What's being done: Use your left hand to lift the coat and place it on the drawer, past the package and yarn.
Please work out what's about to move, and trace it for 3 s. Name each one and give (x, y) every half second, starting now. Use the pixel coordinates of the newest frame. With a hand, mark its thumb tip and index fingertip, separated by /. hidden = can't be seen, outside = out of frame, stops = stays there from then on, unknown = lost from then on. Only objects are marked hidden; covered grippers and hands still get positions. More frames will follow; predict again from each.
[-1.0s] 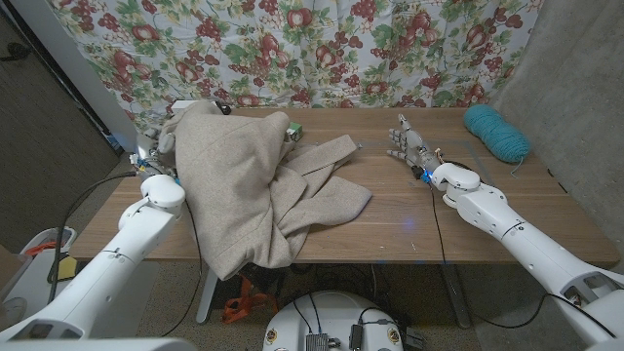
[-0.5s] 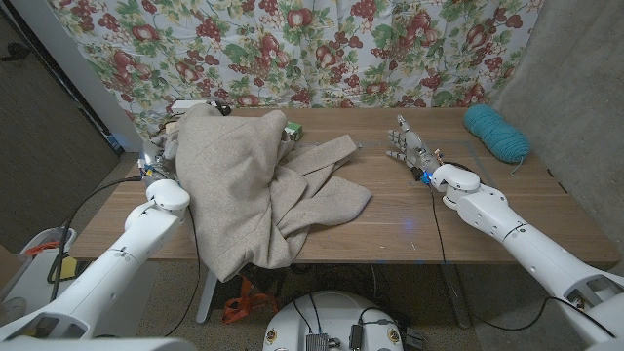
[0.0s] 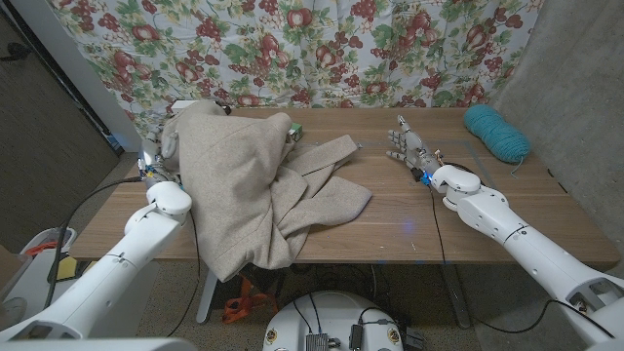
left robot hand: (174, 131)/(167, 118) (168, 117)/(149, 110) (163, 105)/(136, 103) (164, 100)/(137, 97) (168, 93)/(143, 89) (174, 88)/(157, 82) (180, 84)/(171, 77)

